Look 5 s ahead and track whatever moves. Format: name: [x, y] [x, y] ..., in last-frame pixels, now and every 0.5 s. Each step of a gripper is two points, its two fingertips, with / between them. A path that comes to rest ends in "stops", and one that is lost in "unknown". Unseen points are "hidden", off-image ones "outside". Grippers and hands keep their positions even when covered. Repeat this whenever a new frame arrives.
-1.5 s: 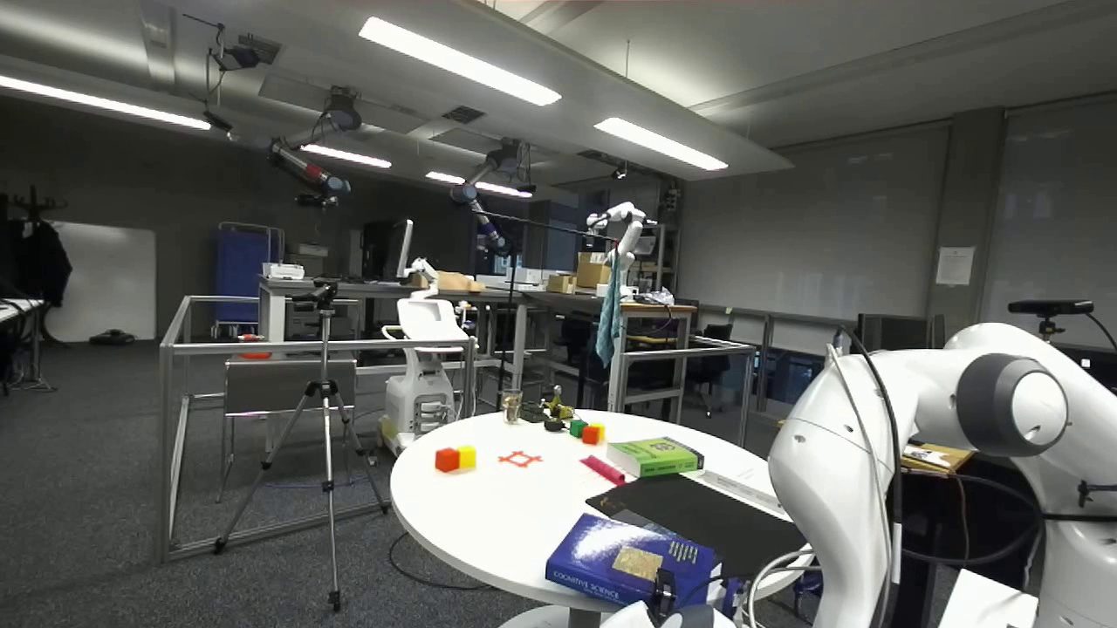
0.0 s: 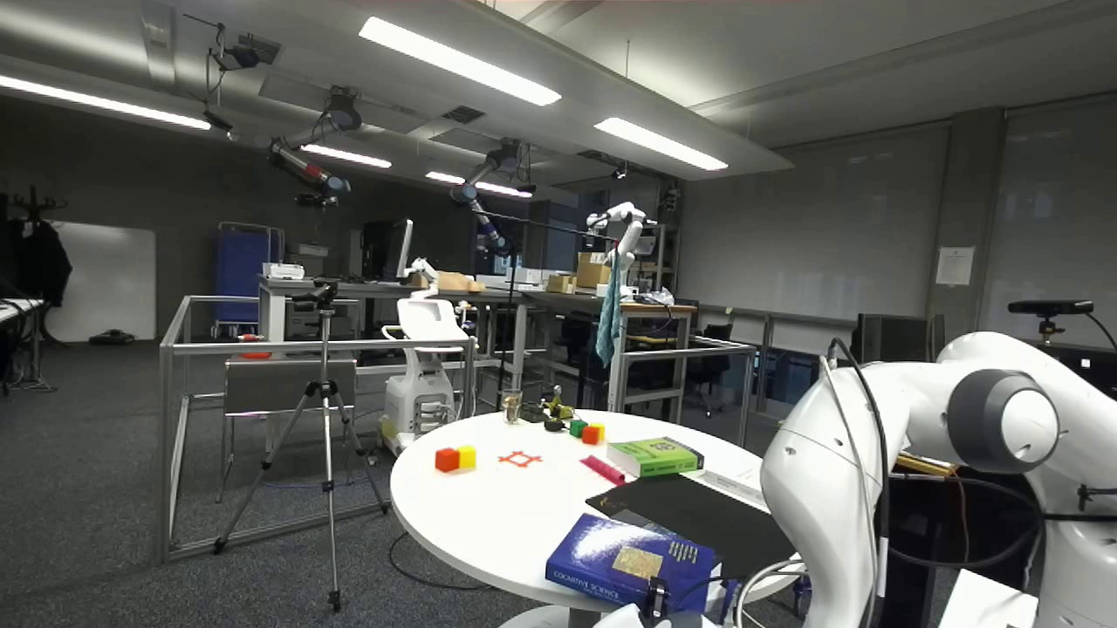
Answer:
blue hardcover book: [634, 565] [632, 565] [631, 565] [634, 560] [644, 543] [655, 526] [681, 502] [708, 482] [721, 473] [734, 463] [728, 456]
gripper: [652, 579]/[646, 613] [650, 581]/[645, 604] [643, 578]/[639, 602] [639, 575]/[635, 599] [642, 563]/[638, 587] [658, 537]/[654, 559] [683, 505]/[681, 526] [713, 480]/[711, 500] [738, 472]/[736, 491] [753, 464]/[751, 482] [737, 450]/[735, 468]

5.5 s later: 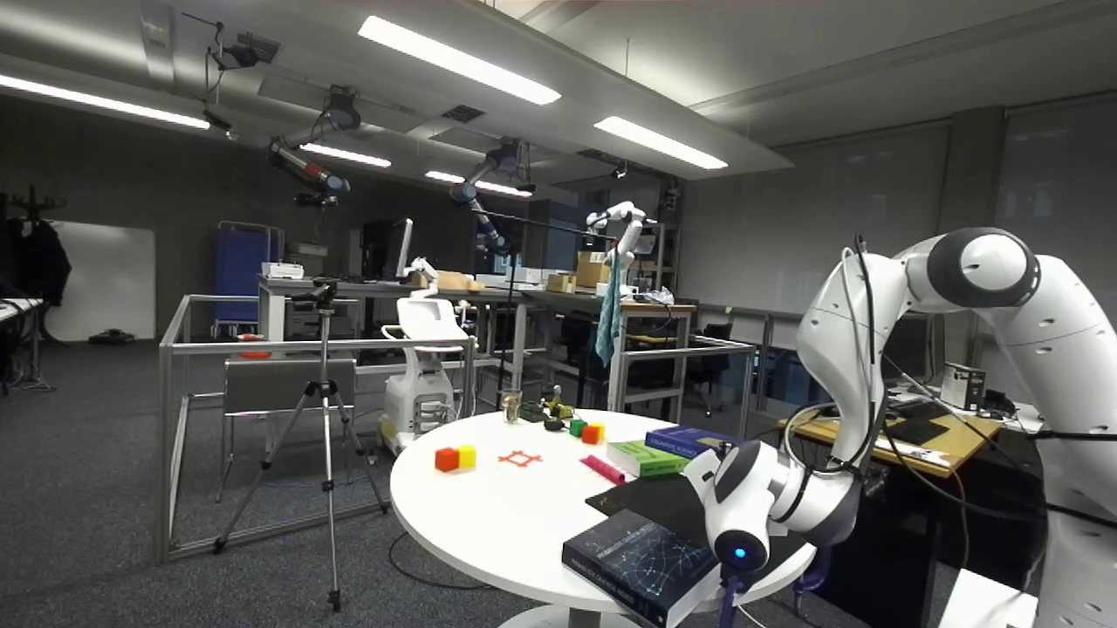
blue hardcover book: [709, 452] [703, 465] [704, 476] [706, 486] [707, 492] [708, 494] [709, 495] [710, 495] [710, 495] [709, 498] [706, 507]
gripper: [720, 449]/[718, 466] [713, 458]/[712, 475] [711, 467]/[709, 484] [717, 481]/[713, 498] [715, 488]/[711, 505] [716, 491]/[710, 508] [718, 491]/[712, 507] [719, 491]/[713, 507] [717, 490]/[712, 507] [708, 489]/[702, 506] [700, 482]/[686, 516]

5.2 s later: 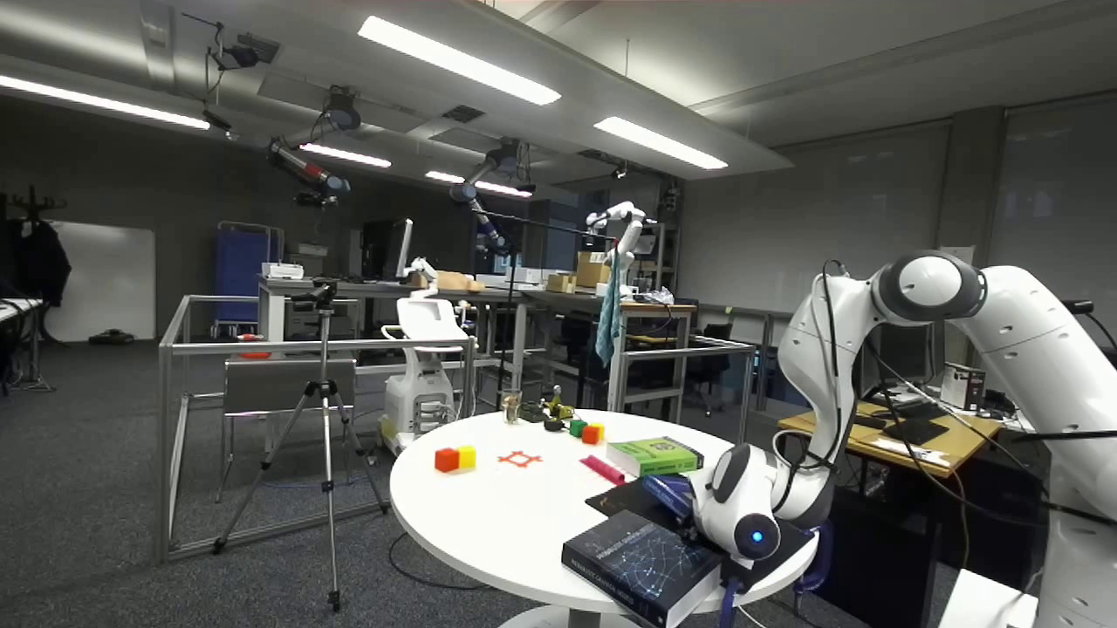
gripper: [695, 484]/[679, 519] [675, 470]/[655, 502] [662, 473]/[640, 502] [670, 483]/[646, 504] [679, 491]/[655, 505] [689, 502]/[665, 511] [714, 511]/[687, 516] [735, 528]/[705, 534] [728, 526]/[697, 534] stops

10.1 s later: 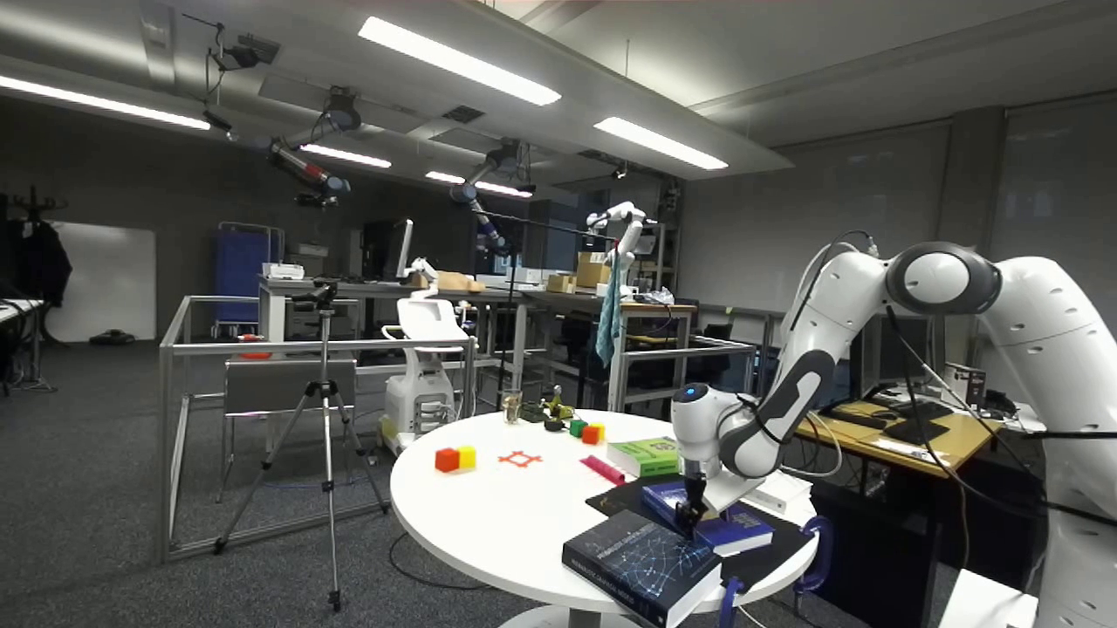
gripper: [721, 519]/[692, 538] [719, 520]/[691, 540] [725, 518]/[696, 537] [731, 519]/[701, 537] [737, 517]/[707, 534] [744, 514]/[713, 531] [748, 511]/[717, 527] [735, 489]/[703, 499] [741, 454]/[710, 459] [758, 450]/[727, 449] [774, 446]/[744, 442]

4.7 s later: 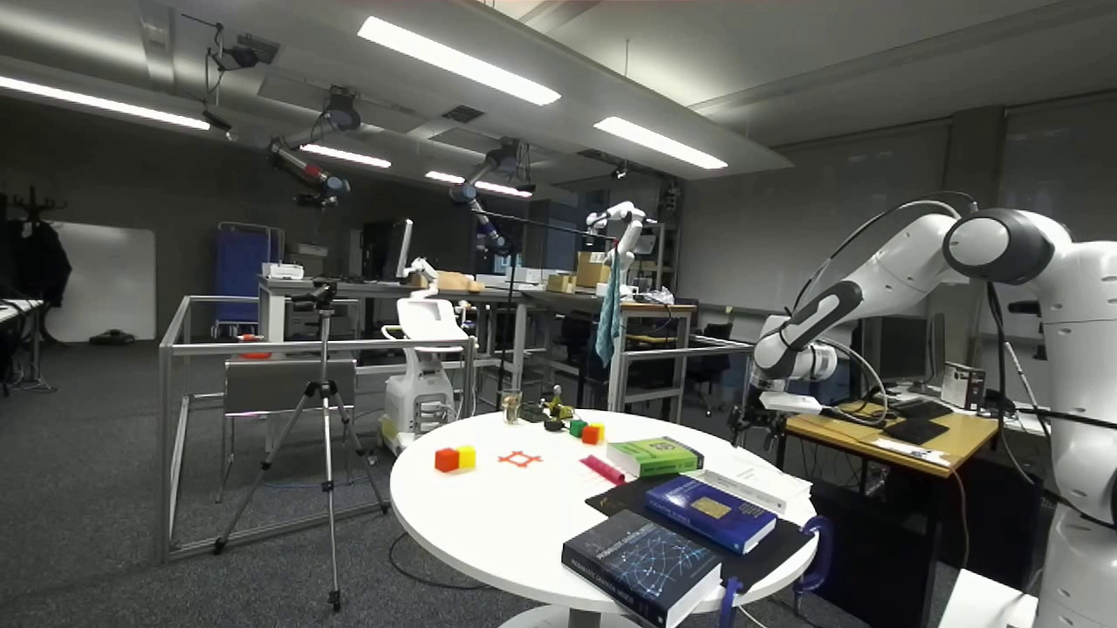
gripper: [765, 449]/[735, 447] [771, 446]/[743, 442] [761, 450]/[735, 446] [760, 449]/[735, 445] [760, 450]/[735, 446] [762, 451]/[736, 447] [765, 446]/[741, 438] [762, 451]/[742, 439] [753, 458]/[739, 445] stops

